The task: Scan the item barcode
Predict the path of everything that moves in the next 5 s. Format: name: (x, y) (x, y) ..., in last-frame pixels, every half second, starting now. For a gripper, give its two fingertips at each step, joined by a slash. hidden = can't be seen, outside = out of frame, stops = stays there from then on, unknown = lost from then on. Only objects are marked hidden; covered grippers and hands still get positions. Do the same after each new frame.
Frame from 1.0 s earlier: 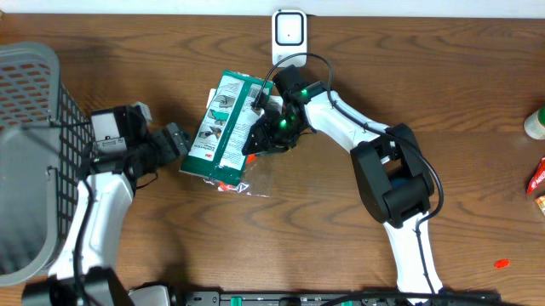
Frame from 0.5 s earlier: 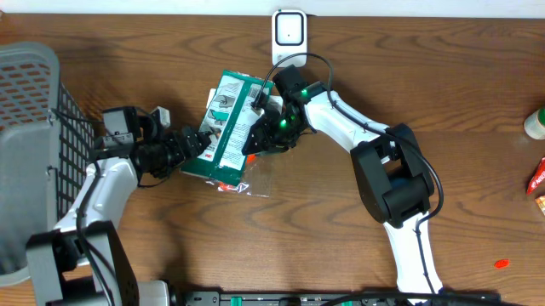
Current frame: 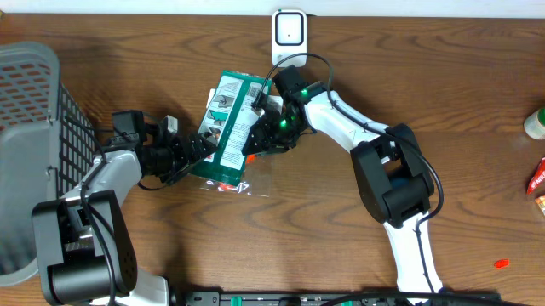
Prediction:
robot's left gripper: (194, 166)/(216, 149) (169, 144)/(201, 131) (185, 144)/(212, 132) (204, 141)/(225, 131) (209, 156)/(229, 144) (215, 156)/(231, 144) (217, 149)/(228, 142) (221, 145)/(222, 144) (225, 139)/(226, 139) stops
robot's right gripper: (243, 153)/(254, 154) (243, 153)/(254, 154) (245, 155)/(255, 156) (245, 155)/(255, 156) (245, 155)/(255, 156) (240, 151)/(246, 152) (242, 153)/(245, 153) (244, 155)/(247, 156) (246, 141)/(259, 144) (248, 116)/(263, 123) (255, 120)/(255, 120)

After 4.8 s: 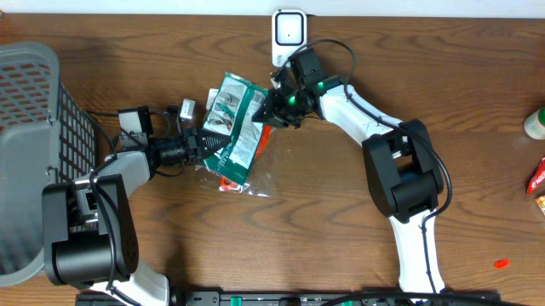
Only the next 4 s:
green and white glove packet: (237, 128) (239, 133) (268, 127) (280, 134) (289, 137) (292, 130) (289, 139) (319, 111) (349, 83)
robot's left gripper: (230, 140)/(230, 139) (228, 139)/(229, 138) (220, 140)/(228, 134) (214, 140)/(225, 133) (207, 140)/(220, 133) (206, 140)/(219, 133) (206, 148)/(219, 139) stops
robot's right gripper: (253, 119)/(255, 120) (261, 124)/(261, 124) (285, 108)/(285, 108) (290, 107)/(290, 107) (307, 114)/(307, 114) (320, 116)/(320, 116) (326, 121)/(326, 121) (326, 121)/(326, 121) (363, 71)/(363, 71)

